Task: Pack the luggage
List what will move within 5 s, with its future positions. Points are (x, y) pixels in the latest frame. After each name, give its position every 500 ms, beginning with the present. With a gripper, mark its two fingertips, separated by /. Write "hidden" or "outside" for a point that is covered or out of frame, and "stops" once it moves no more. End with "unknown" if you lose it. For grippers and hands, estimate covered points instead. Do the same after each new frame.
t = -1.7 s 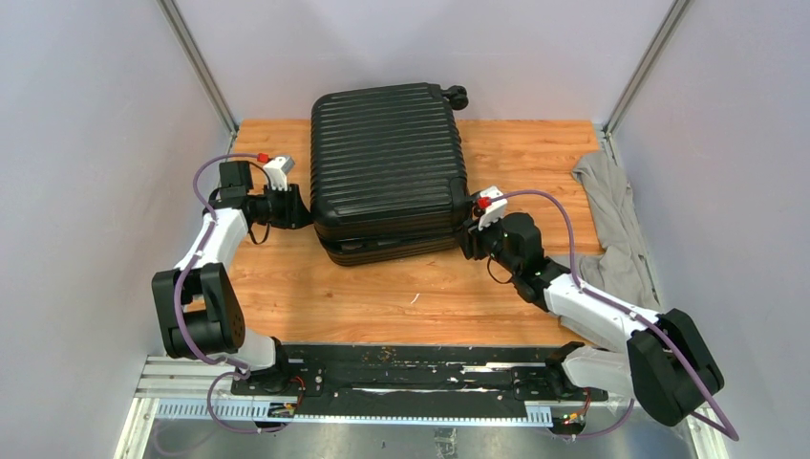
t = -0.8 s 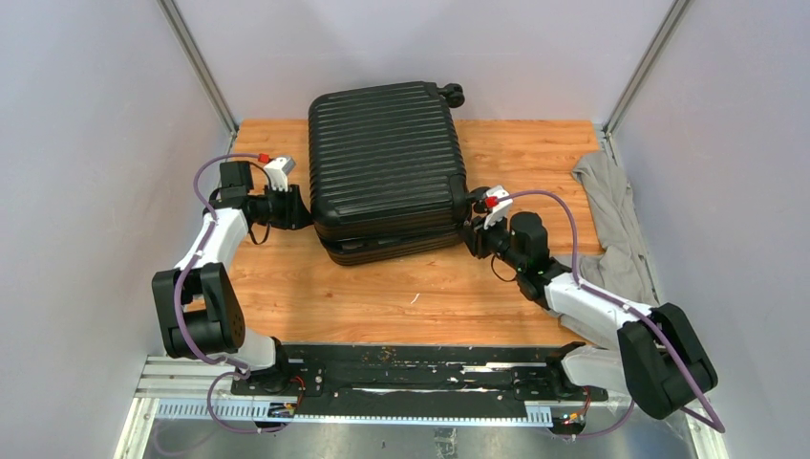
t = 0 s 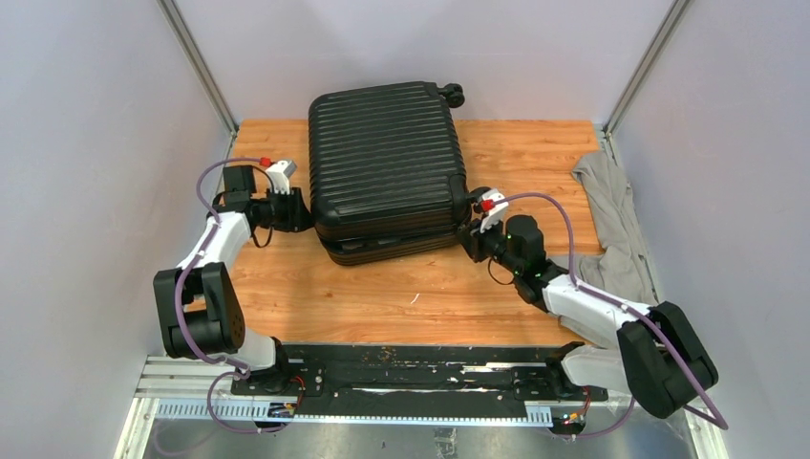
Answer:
black hard-shell suitcase: (387, 172) (393, 174) (396, 176) (396, 176) (396, 176) (397, 176) (402, 179) (409, 186) (410, 186) (410, 186) (407, 179)
robot's left gripper: (309, 221)/(317, 222) (316, 229)/(325, 230) (322, 231)/(330, 233) (296, 212)/(304, 213) (292, 204)/(300, 204) (320, 206)/(328, 208) (333, 226)/(340, 230) (344, 247)/(348, 253) (273, 194)/(282, 196) (287, 158)/(297, 156) (314, 163)/(323, 162)
robot's right gripper: (456, 236)/(458, 234) (411, 251)/(412, 250) (348, 267)/(350, 265) (359, 249)/(368, 243) (454, 151)/(468, 153) (465, 129)/(472, 131) (439, 116)/(445, 117) (427, 93)/(445, 95) (493, 175)/(508, 179) (487, 243)/(498, 249) (488, 214)/(499, 220)

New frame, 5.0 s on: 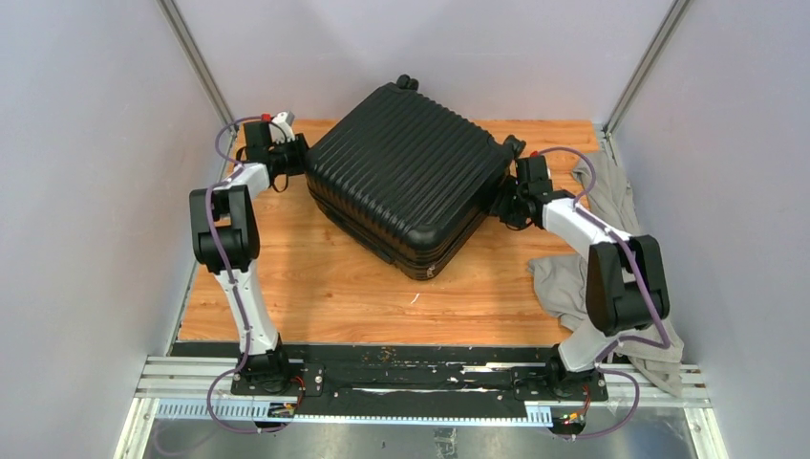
black hard-shell suitcase: (406, 179) (390, 176) (390, 176) (390, 176) (387, 174) (386, 173) (390, 173) (400, 177) (406, 180) stops
robot's left gripper: (315, 165)/(323, 164) (298, 200)/(307, 201) (295, 203)/(304, 202) (294, 199)/(303, 199) (295, 202)/(303, 201) (296, 201)/(304, 200) (299, 198)/(307, 198) (309, 204)/(317, 205) (321, 220)/(328, 222) (287, 216)/(295, 217) (305, 202)/(314, 204)
robot's right gripper: (488, 211)/(498, 217) (474, 186)/(487, 189) (491, 231)/(510, 233) (464, 241)/(478, 231) (459, 241)/(464, 235) (460, 240)/(460, 240) (442, 254)/(442, 254) (409, 251)/(409, 251) (337, 258)/(337, 258) (387, 229)/(401, 222) (511, 174)/(525, 180)

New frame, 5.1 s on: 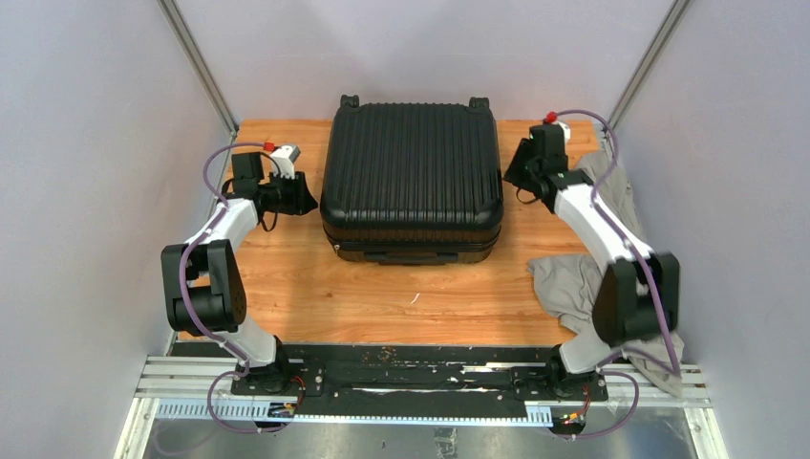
robot's left gripper: (308, 202)/(317, 204) (319, 215)/(326, 219) (339, 240)/(344, 252) (280, 206)/(291, 213) (267, 206)/(283, 211) (265, 205)/(282, 210) (266, 202)/(286, 211) (284, 193)/(303, 214) (301, 158)/(314, 186) (322, 158)/(327, 186) (313, 185)/(315, 203)
robot's right gripper: (507, 172)/(519, 177) (475, 135)/(485, 136) (469, 115)/(491, 115) (474, 221)/(490, 225) (440, 245)/(452, 252) (439, 243)/(444, 246) (479, 232)/(480, 233) (515, 203)/(515, 203) (511, 210)/(513, 211) (504, 208)/(507, 210) (487, 178)/(491, 179)

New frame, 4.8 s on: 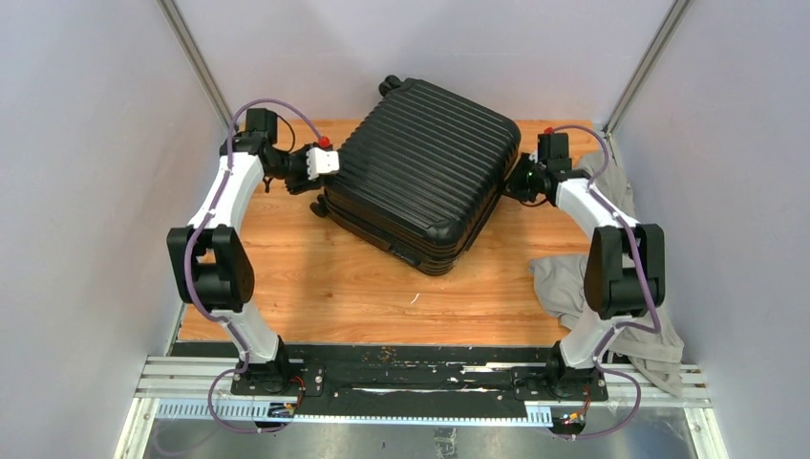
black hard-shell suitcase: (421, 175) (405, 176) (393, 176) (391, 175) (391, 175) (391, 175) (391, 175) (394, 176) (402, 178) (407, 182) (411, 187)
robot's left gripper: (320, 172)/(321, 189) (298, 204)/(303, 221) (297, 204)/(304, 219) (294, 201)/(301, 216) (295, 202)/(303, 216) (295, 202)/(303, 216) (296, 202)/(303, 217) (295, 202)/(303, 216) (310, 209)/(318, 222) (323, 223)/(331, 236) (323, 229)/(331, 243)
robot's right gripper: (497, 189)/(500, 190) (474, 182)/(487, 185) (466, 242)/(478, 237) (456, 244)/(465, 234) (455, 257)/(465, 247) (453, 250)/(462, 241) (455, 249)/(455, 249) (444, 260)/(444, 260) (418, 264)/(418, 264) (347, 264)/(347, 264) (368, 268)/(379, 256)

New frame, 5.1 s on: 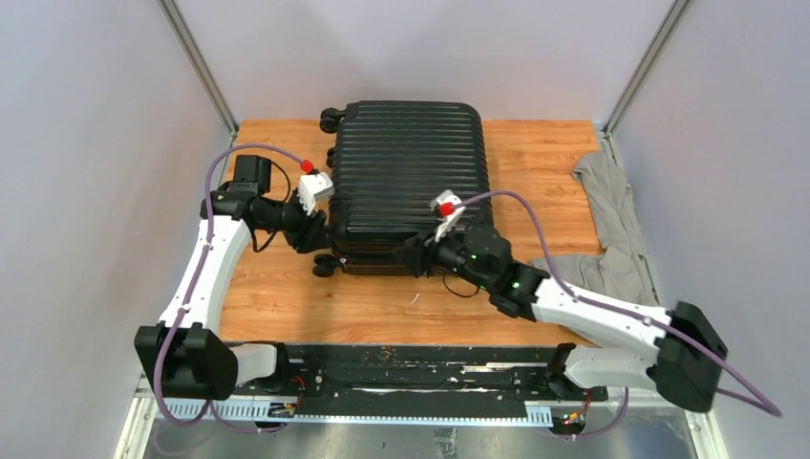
robot's left gripper: (324, 230)/(331, 244) (337, 231)/(345, 243) (342, 229)/(351, 241) (342, 229)/(351, 241) (342, 229)/(351, 241) (271, 190)/(299, 207) (282, 230)/(307, 236) (292, 216)/(320, 222) (294, 228)/(325, 236) (286, 219)/(320, 225) (286, 219)/(319, 225)
robot's right gripper: (392, 253)/(403, 243) (376, 285)/(385, 277) (355, 273)/(364, 266) (351, 261)/(351, 261) (338, 260)/(345, 255) (398, 255)/(430, 236) (563, 221)/(599, 239) (574, 225)/(608, 241) (555, 241)/(589, 252) (542, 229)/(578, 235) (541, 232)/(577, 237)

